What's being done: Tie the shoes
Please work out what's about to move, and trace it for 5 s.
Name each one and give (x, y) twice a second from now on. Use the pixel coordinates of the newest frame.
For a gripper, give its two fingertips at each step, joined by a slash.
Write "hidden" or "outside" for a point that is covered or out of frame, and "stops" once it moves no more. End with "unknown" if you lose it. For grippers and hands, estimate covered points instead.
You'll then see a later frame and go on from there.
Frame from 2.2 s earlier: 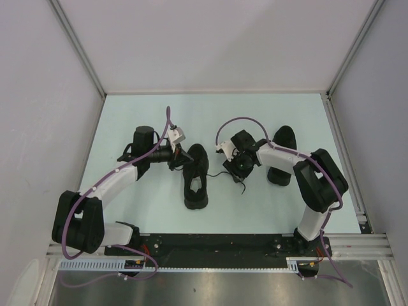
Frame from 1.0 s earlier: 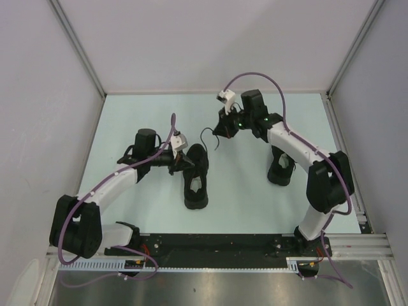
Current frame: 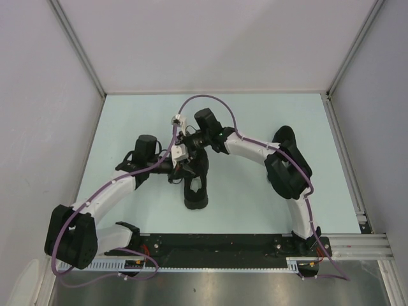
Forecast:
robot's left gripper: (195, 173)/(195, 173) (194, 169)/(194, 169) (192, 165)/(192, 165) (193, 163)/(193, 163) (192, 164)/(192, 164) (171, 164)/(173, 171) (179, 177)/(178, 184) (183, 181)/(181, 185) (183, 180)/(183, 180) (181, 181)/(181, 181) (192, 186)/(192, 186)
robot's right gripper: (171, 165)/(173, 162) (190, 145)/(192, 141) (195, 166)/(200, 160) (194, 166)/(197, 162) (193, 163)/(193, 163) stops

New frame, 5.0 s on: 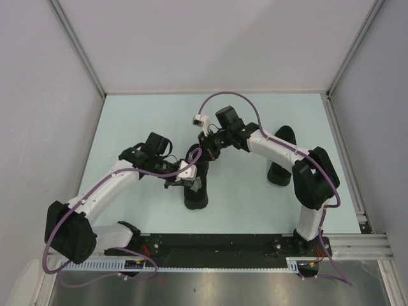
black shoelace: (194, 170) (200, 170) (202, 170) (203, 170) (203, 170) (201, 176) stops
robot's left gripper: (193, 186)/(193, 186) (216, 172)/(216, 172) (221, 170)/(221, 170) (224, 169)/(224, 169) (224, 172)/(224, 173) (184, 162)/(187, 169) (178, 167)/(181, 175) (183, 163)/(186, 171) (187, 168)/(188, 170) (187, 166)/(187, 166) (187, 166)/(187, 166)
robot's right gripper: (196, 162)/(196, 162) (196, 162)/(196, 162) (196, 162)/(196, 162) (196, 162)/(196, 162) (195, 162)/(195, 162) (192, 165)/(192, 165) (188, 168)/(188, 168) (187, 168)/(187, 168) (187, 168)/(187, 168) (188, 167)/(188, 167) (202, 168)/(203, 164)

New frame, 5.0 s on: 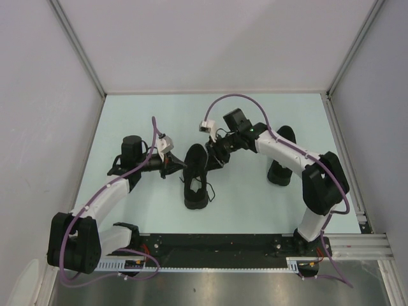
robot's left gripper: (187, 166)/(187, 166) (187, 166)/(187, 166) (186, 165)/(186, 165) (183, 170)/(183, 170) (181, 172)/(181, 172) (181, 173)/(181, 173) (181, 173)/(181, 173) (181, 173)/(181, 173) (181, 173)/(181, 173) (181, 175)/(181, 175) (180, 179)/(180, 180)
robot's right gripper: (205, 170)/(207, 165) (210, 191)/(212, 187) (209, 183)/(209, 183) (211, 171)/(211, 171) (211, 170)/(211, 170) (212, 182)/(214, 179) (207, 184)/(209, 177) (206, 179)/(208, 173) (208, 179)/(208, 179) (207, 163)/(207, 163) (204, 170)/(204, 170)

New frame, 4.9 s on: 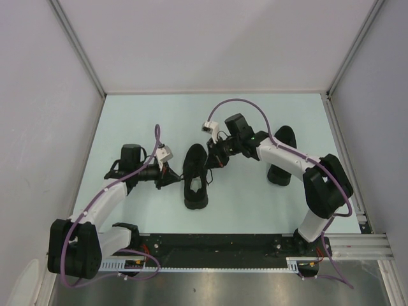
robot's left gripper: (180, 179)/(180, 179) (177, 173)/(179, 179) (181, 145)/(183, 149) (191, 156)/(191, 158) (185, 151)/(187, 156) (190, 153)/(191, 156) (194, 162)/(194, 165) (195, 166)/(195, 166) stops
robot's right gripper: (204, 168)/(204, 168) (204, 177)/(204, 177) (205, 178)/(205, 178) (203, 176)/(203, 176) (202, 176)/(202, 176) (201, 177)/(201, 177) (202, 175)/(202, 175) (201, 173)/(201, 173) (200, 173)/(200, 173) (200, 171)/(200, 171) (197, 171)/(197, 171)

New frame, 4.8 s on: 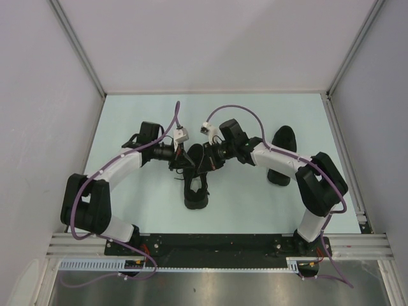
robot's left gripper: (195, 166)/(195, 166) (195, 168)/(195, 168) (195, 169)/(195, 169) (189, 158)/(190, 162) (190, 158)/(191, 159) (194, 162)/(194, 163) (194, 164)/(195, 166) (194, 168)/(195, 170) (195, 165)/(195, 165) (194, 163)/(194, 163) (194, 162)/(194, 164)

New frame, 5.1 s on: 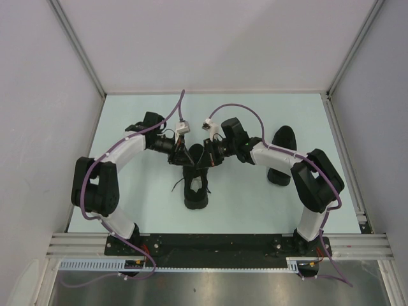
robot's right gripper: (197, 167)/(197, 167) (197, 167)/(197, 167) (197, 167)/(197, 167) (197, 167)/(197, 167) (197, 167)/(197, 167) (197, 167)/(197, 167) (197, 168)/(197, 168) (204, 165)/(207, 164) (200, 163)/(203, 161) (197, 166)/(200, 164) (199, 162)/(201, 160)

